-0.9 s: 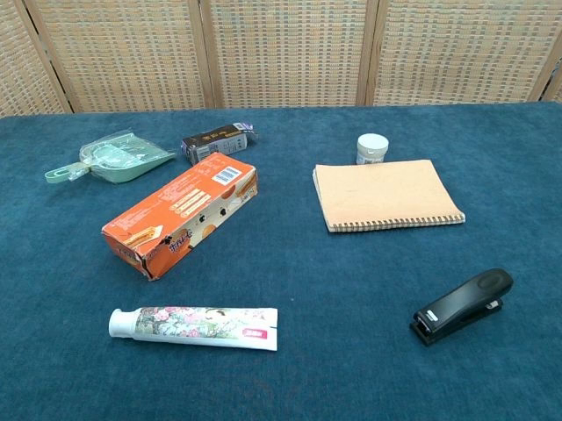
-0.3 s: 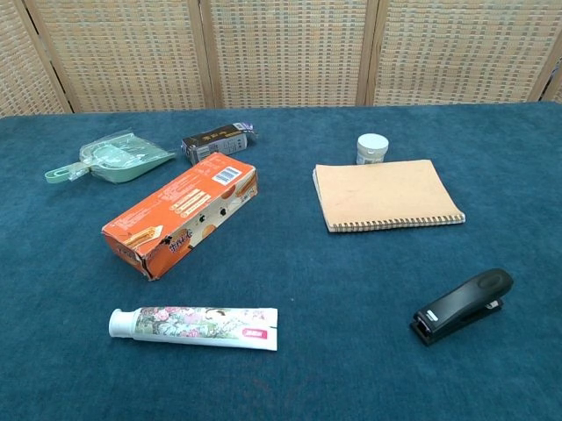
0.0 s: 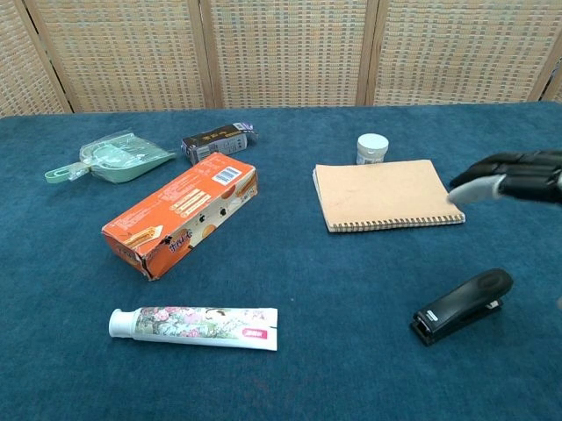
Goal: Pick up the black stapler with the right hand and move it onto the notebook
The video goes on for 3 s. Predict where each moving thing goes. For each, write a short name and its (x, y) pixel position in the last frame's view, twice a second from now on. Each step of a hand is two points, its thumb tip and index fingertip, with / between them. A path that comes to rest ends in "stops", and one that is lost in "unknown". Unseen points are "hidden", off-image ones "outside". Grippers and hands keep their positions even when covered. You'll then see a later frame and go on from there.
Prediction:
black stapler: (462, 305) (462, 305) (458, 293) (431, 196) (398, 180) (378, 185) (378, 185)
right robot hand: (559, 303)/(450, 198) (487, 331)/(408, 282) (461, 314)/(422, 290) (424, 211)/(399, 191) (399, 197)/(367, 169) (390, 192)/(346, 147) (395, 174)/(342, 111)

